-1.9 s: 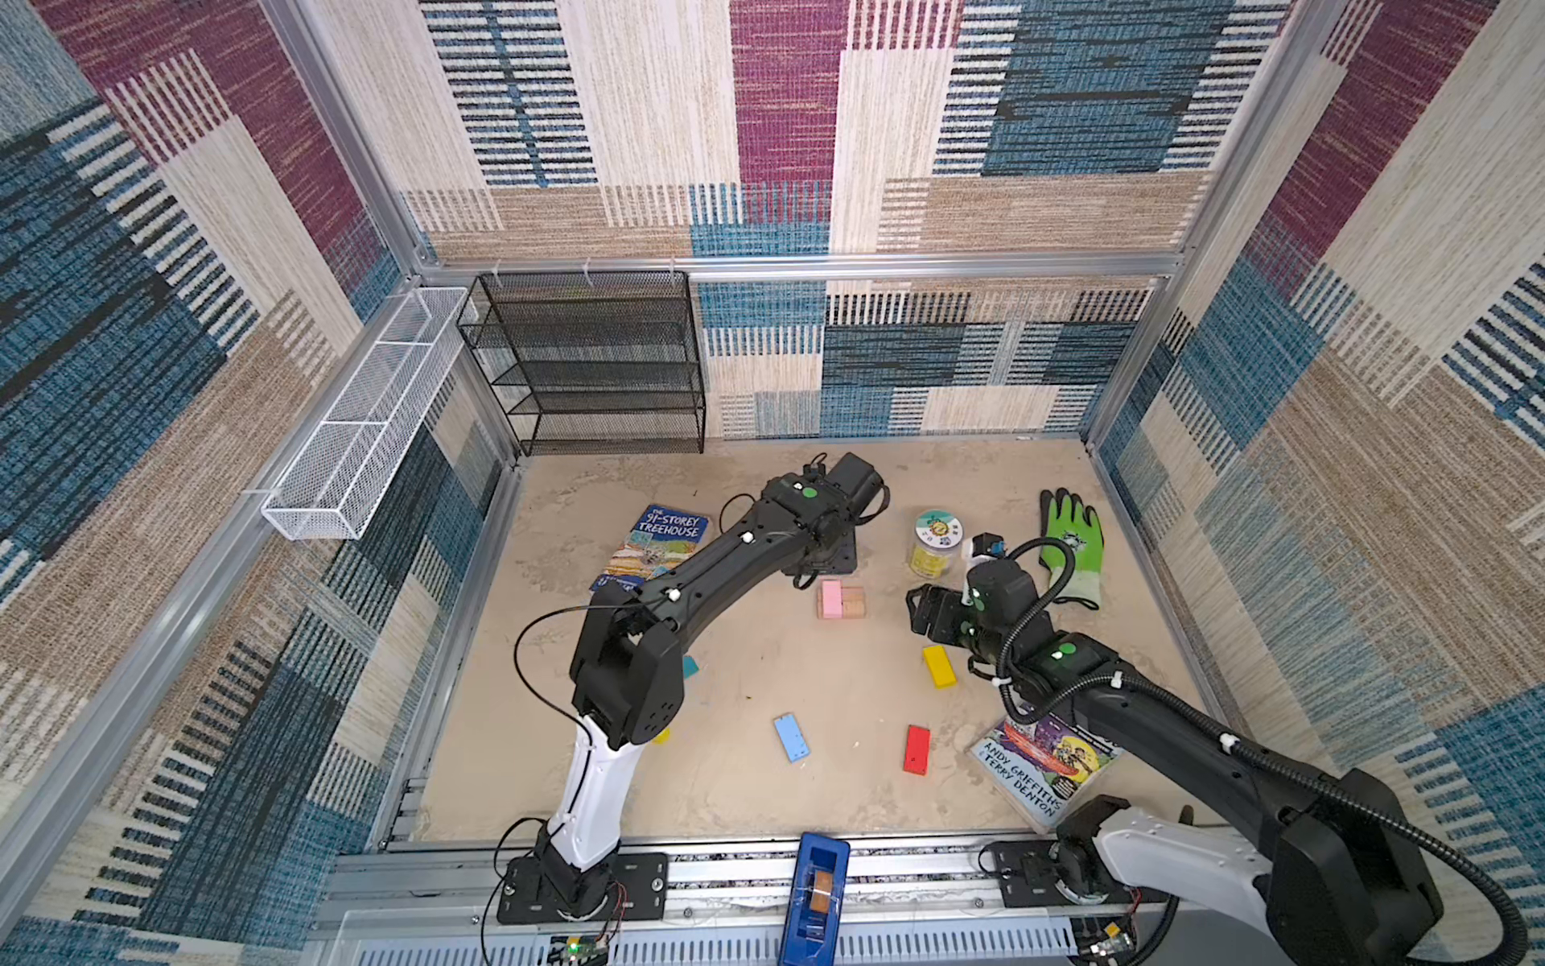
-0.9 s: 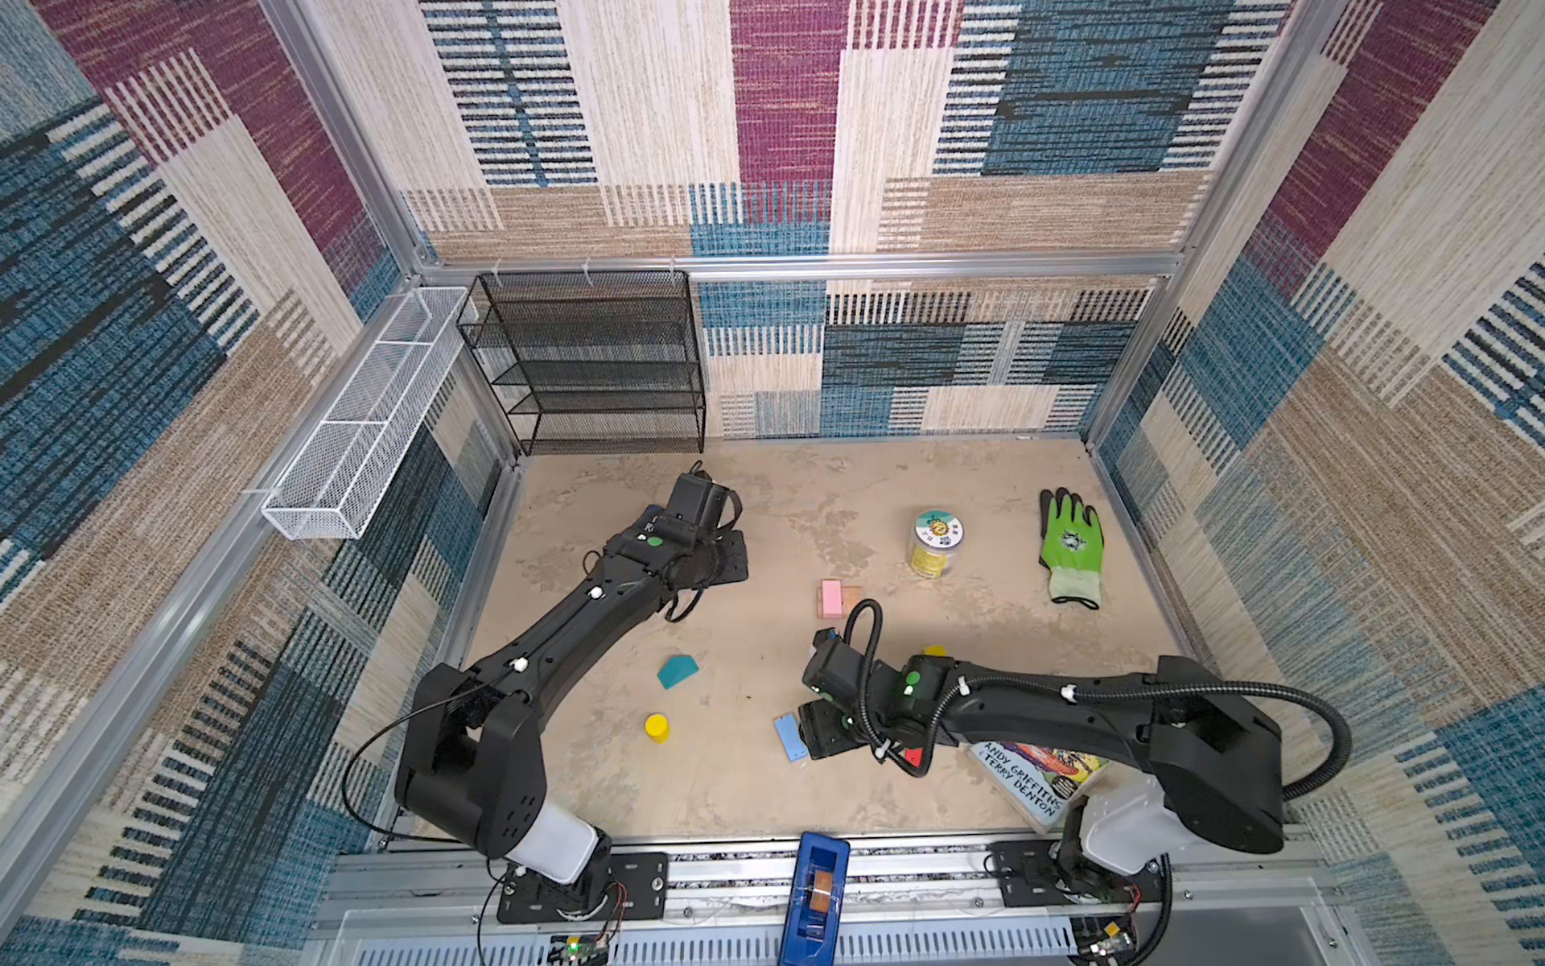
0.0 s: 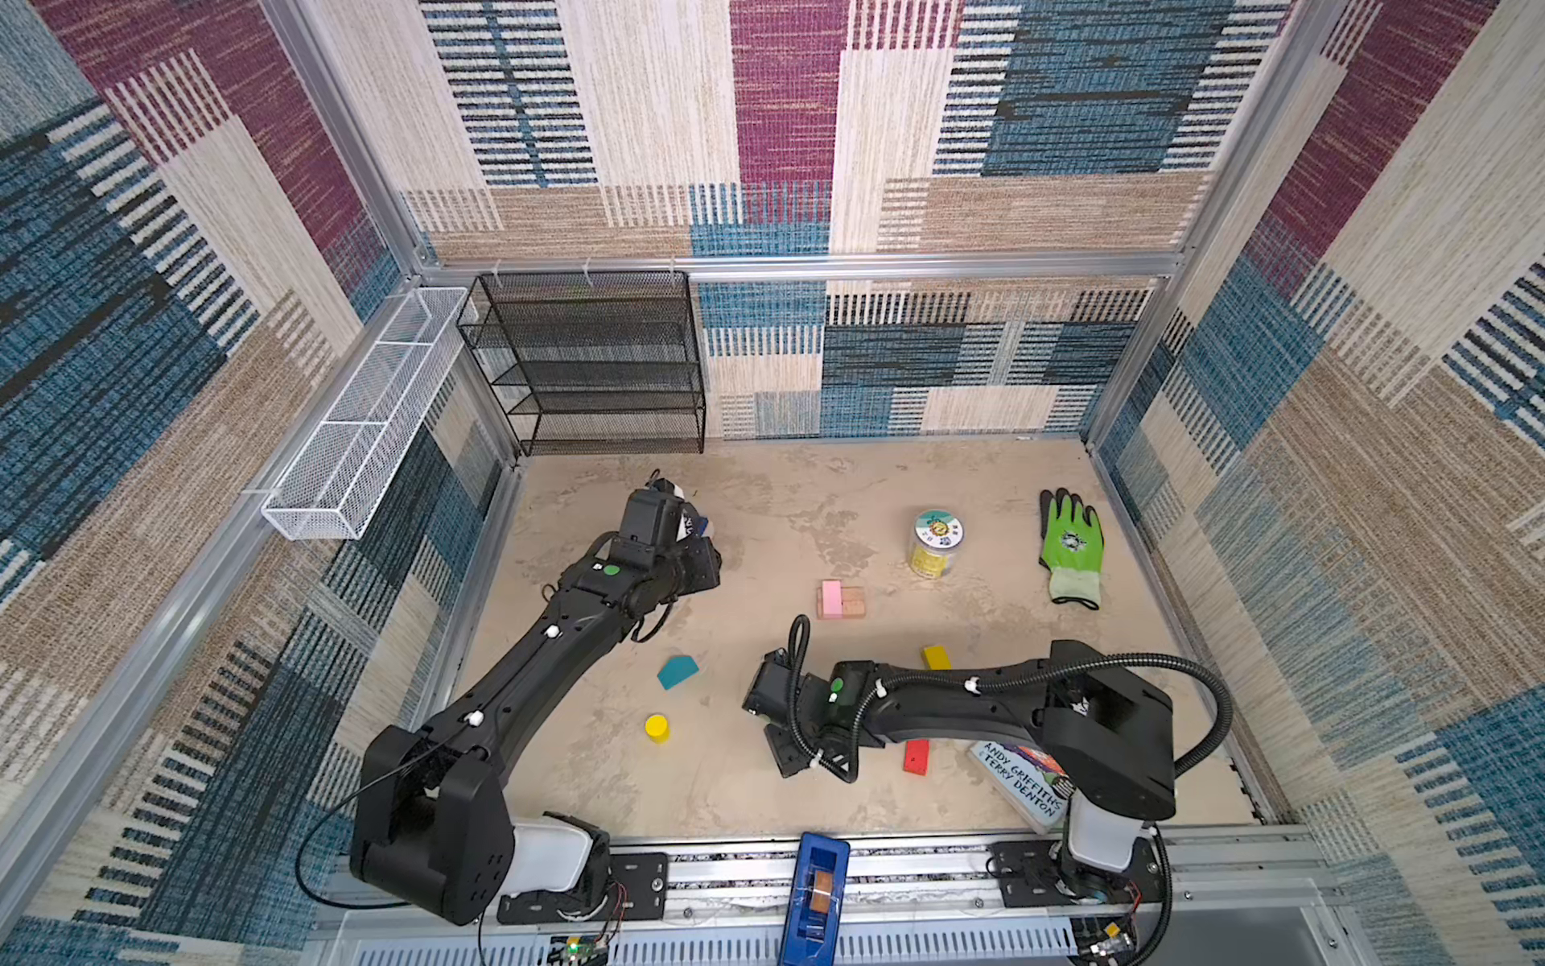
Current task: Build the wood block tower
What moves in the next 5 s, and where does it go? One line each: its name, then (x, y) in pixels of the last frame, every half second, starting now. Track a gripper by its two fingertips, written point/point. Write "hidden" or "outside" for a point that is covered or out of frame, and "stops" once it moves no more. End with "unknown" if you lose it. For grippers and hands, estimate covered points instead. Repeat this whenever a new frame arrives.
robot's left gripper: (695, 564)/(719, 559) (696, 564)/(719, 558) (698, 566)/(720, 559) (709, 565)/(731, 559) (721, 566)/(742, 560) stops
robot's right gripper: (778, 755)/(811, 740) (786, 754)/(800, 747) (783, 722)/(800, 715) (844, 628)/(861, 626) (858, 599)/(875, 598) (849, 598)/(865, 597) stops

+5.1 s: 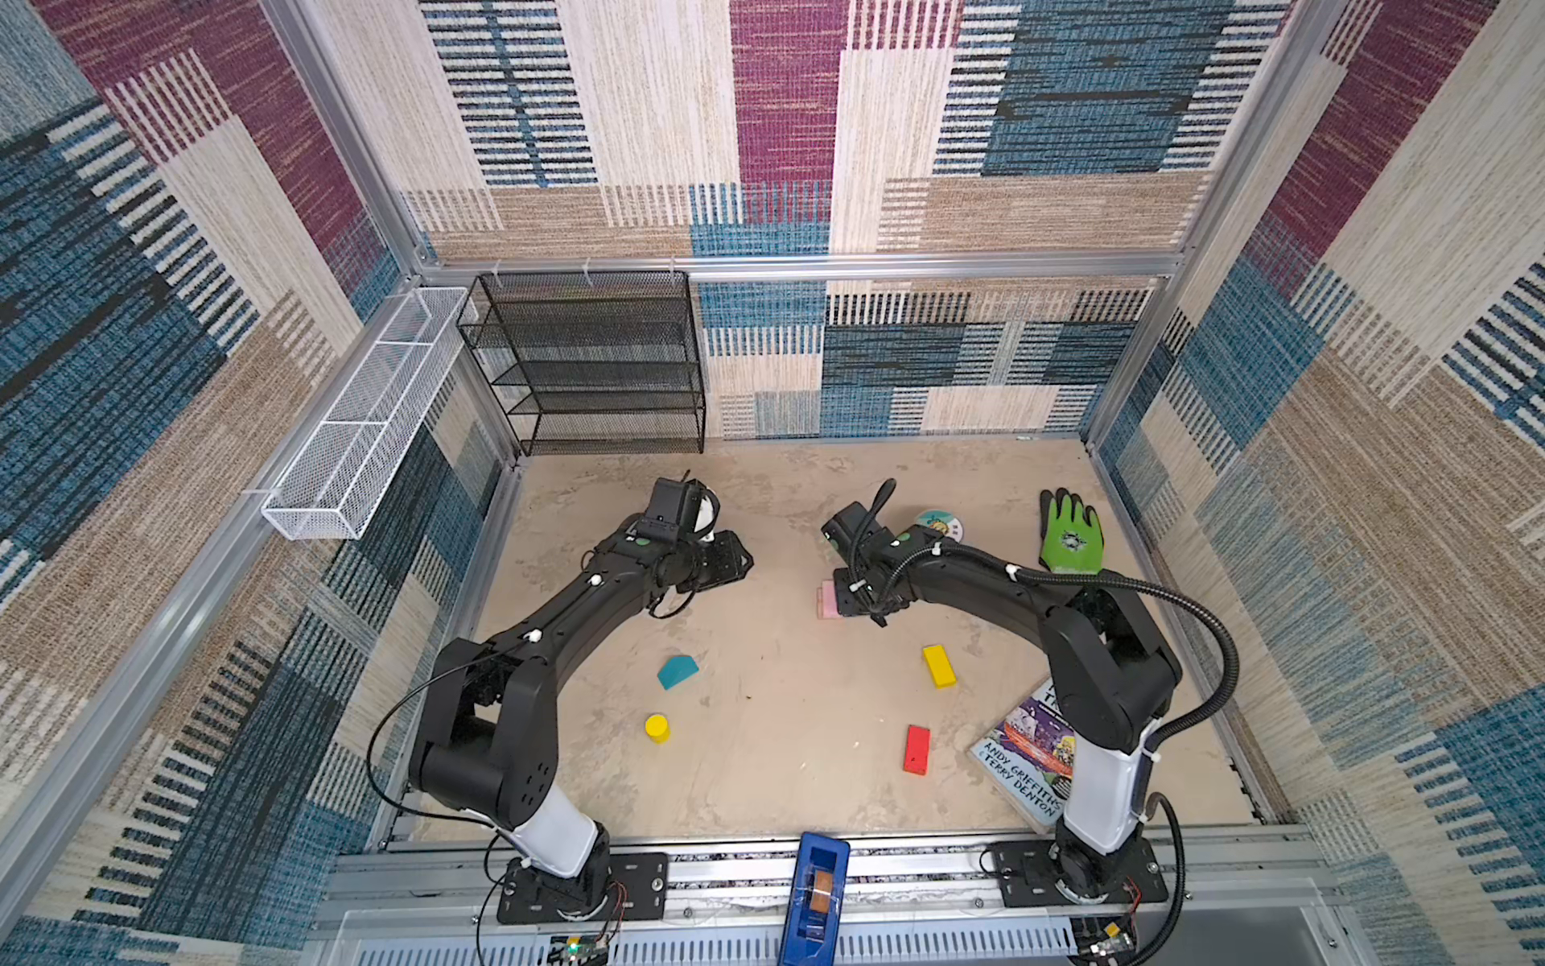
robot's left gripper: (732, 568)/(752, 561) (759, 569)/(778, 563) (796, 575)/(815, 572) (803, 587)/(820, 584) (811, 591)/(826, 589) (818, 593)/(832, 592) stops

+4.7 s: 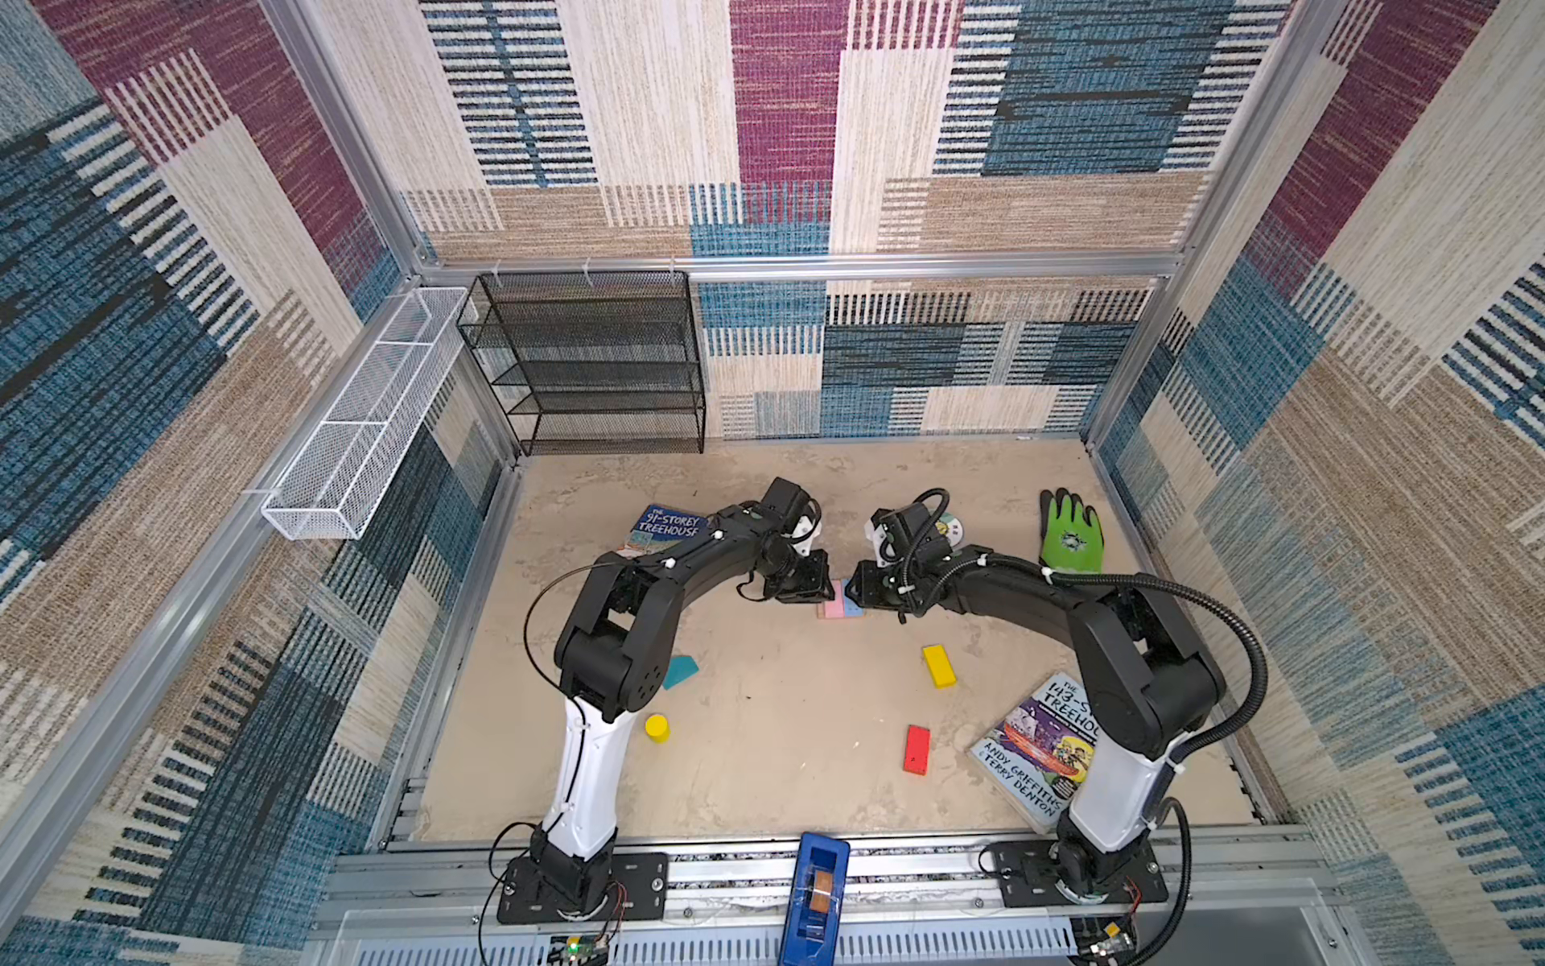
robot's left gripper: (822, 599)/(835, 597) (819, 597)/(835, 595) (813, 588)/(829, 586) (793, 582)/(808, 579) stops
robot's right gripper: (845, 591)/(861, 593) (847, 581)/(867, 584) (855, 611)/(857, 611) (840, 639)/(841, 640) (835, 632)/(837, 632) stops

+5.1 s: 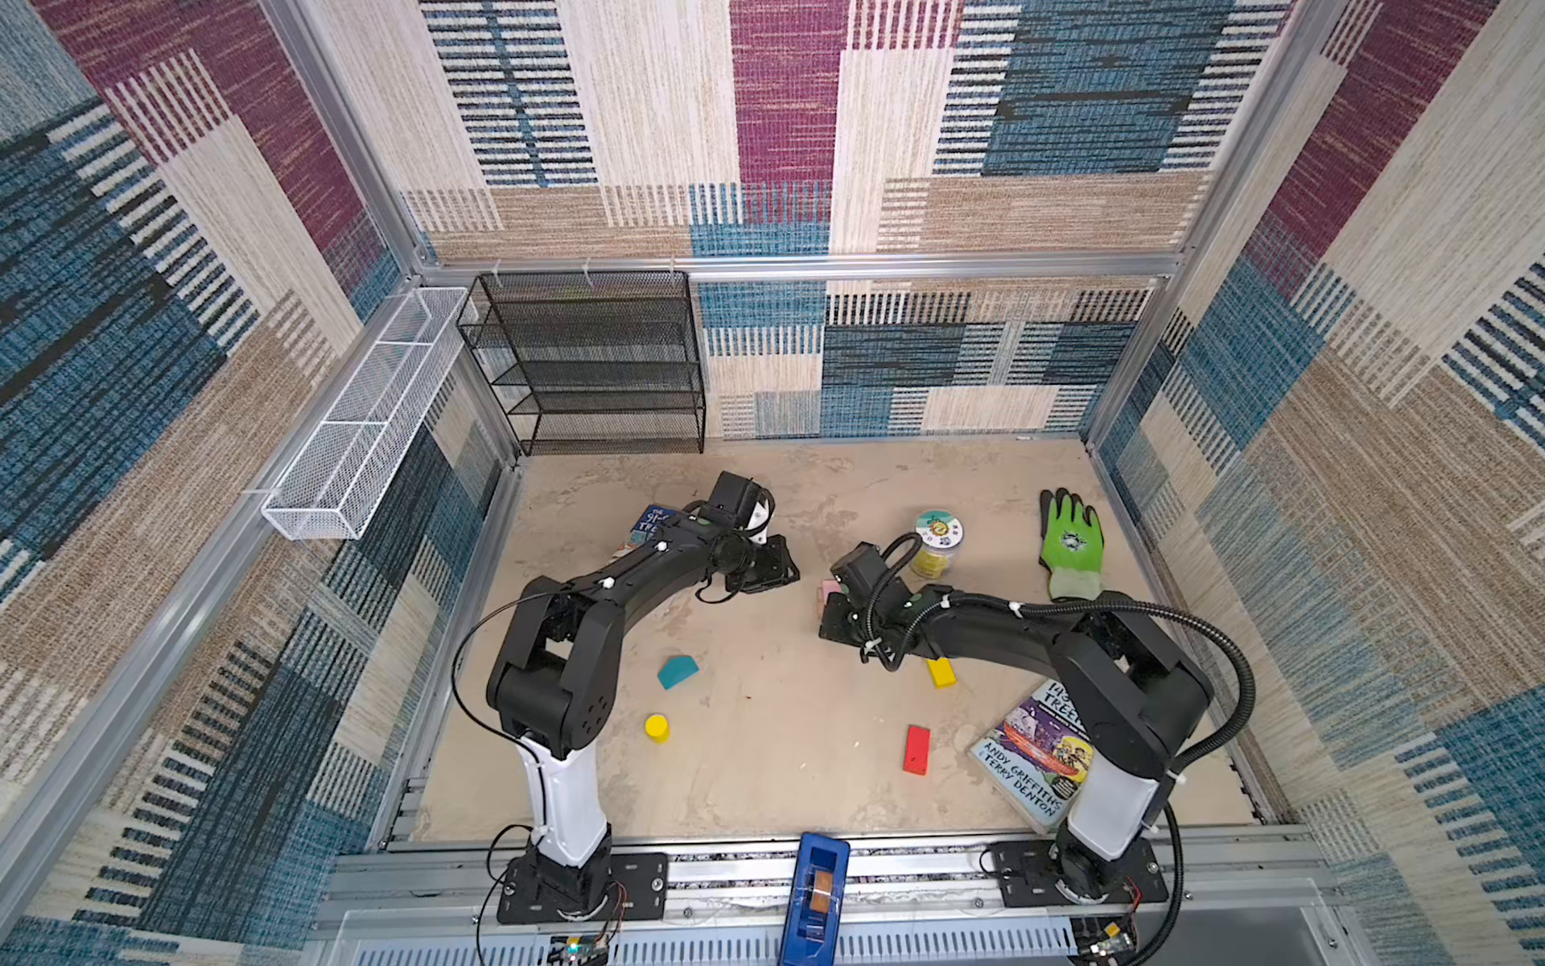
robot's right gripper: (829, 622)/(831, 622) (830, 621)/(832, 621) (830, 620)/(832, 621) (831, 620)/(832, 620) (831, 620)/(832, 620) (840, 636)/(841, 636) (893, 692)/(894, 692) (908, 744)/(933, 751) (900, 772)/(944, 784) (868, 758)/(899, 766) (856, 747)/(885, 753)

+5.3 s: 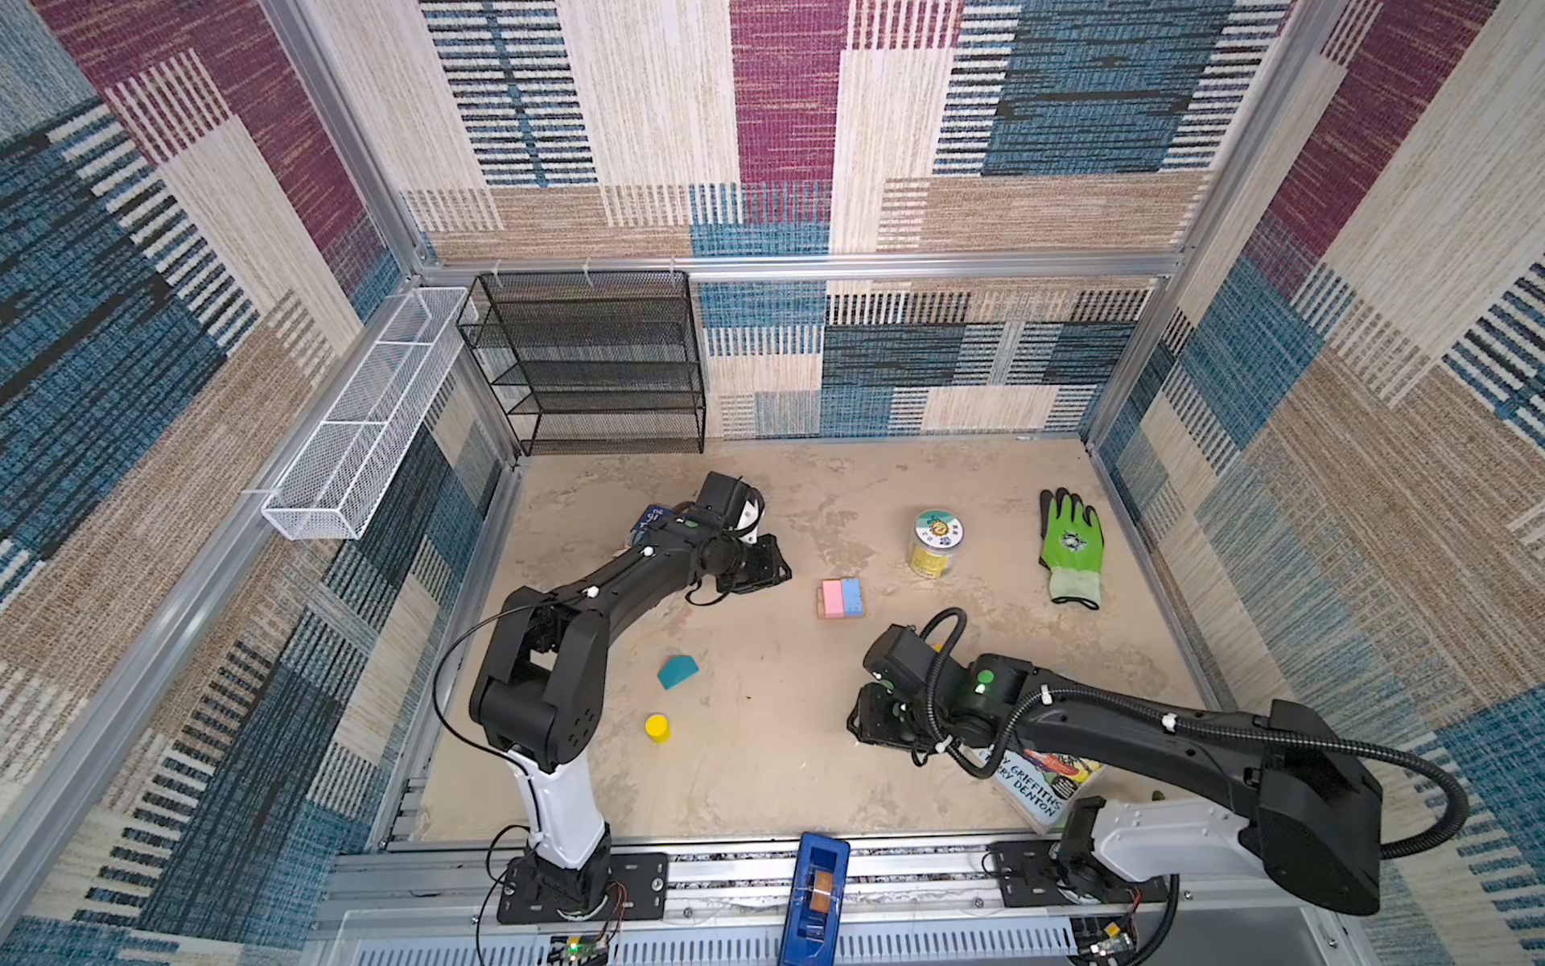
robot's right gripper: (848, 726)/(877, 732) (874, 717)/(909, 724) (873, 723)/(933, 731) (871, 733)/(938, 737) (881, 739)/(938, 740) (883, 732)/(936, 733) (881, 733)/(930, 733) (881, 734)/(926, 734) stops

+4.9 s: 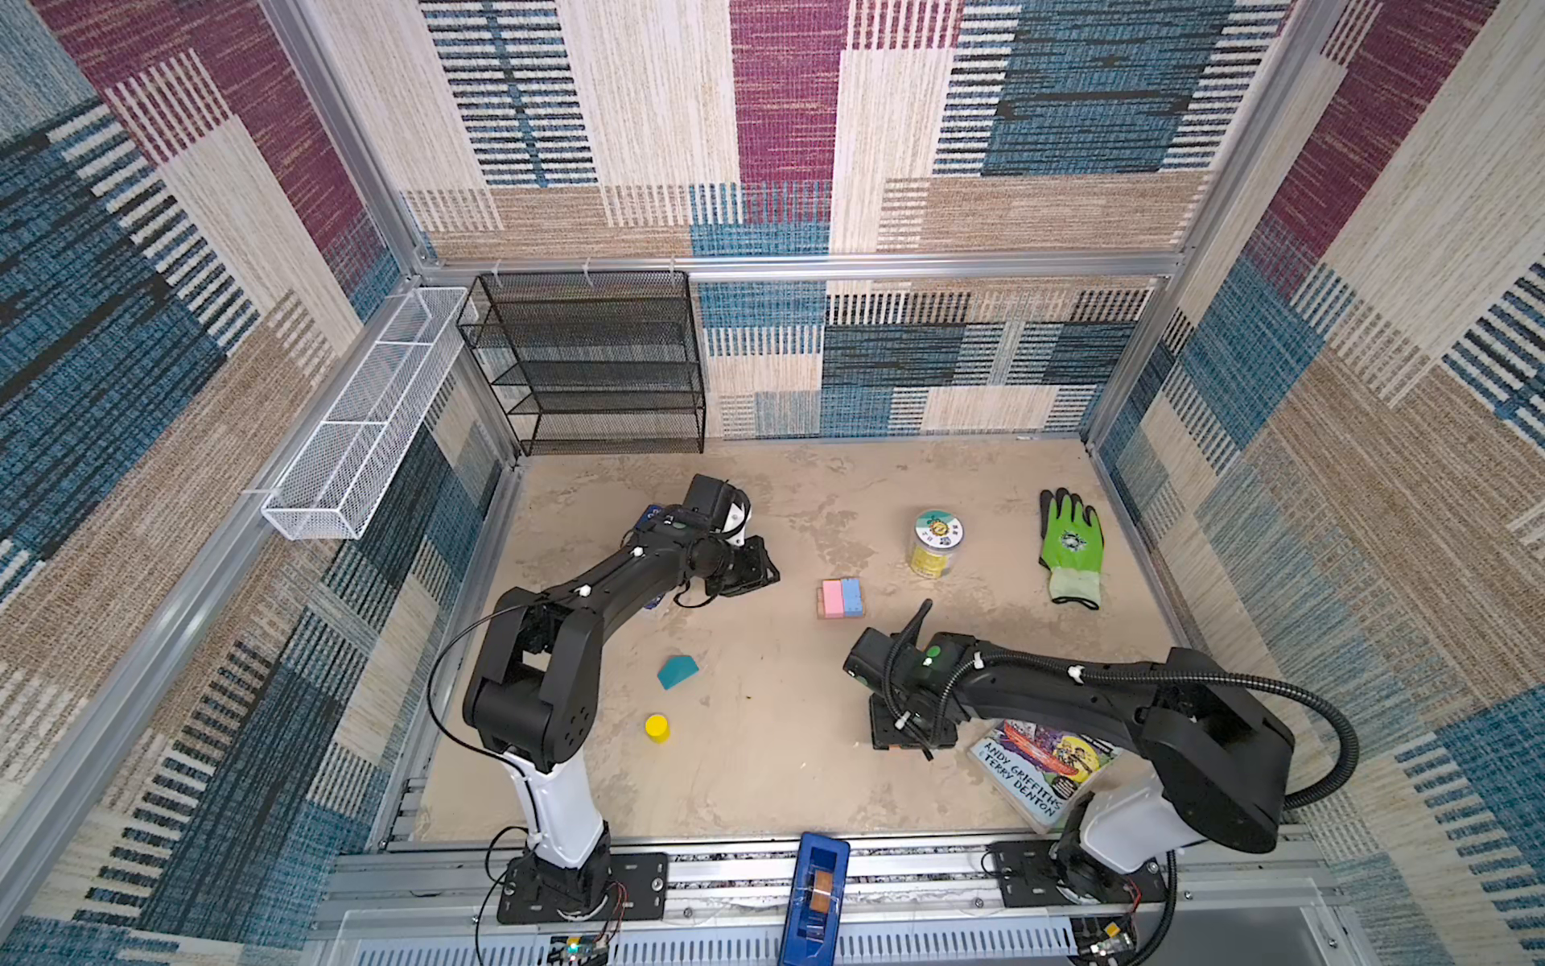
robot's left gripper: (766, 582)/(779, 577) (760, 581)/(774, 576) (749, 580)/(762, 575) (739, 580)/(751, 574) (734, 579)/(746, 573) stops
robot's right gripper: (881, 737)/(921, 736) (862, 688)/(902, 688) (844, 621)/(882, 618) (826, 586)/(862, 580) stops

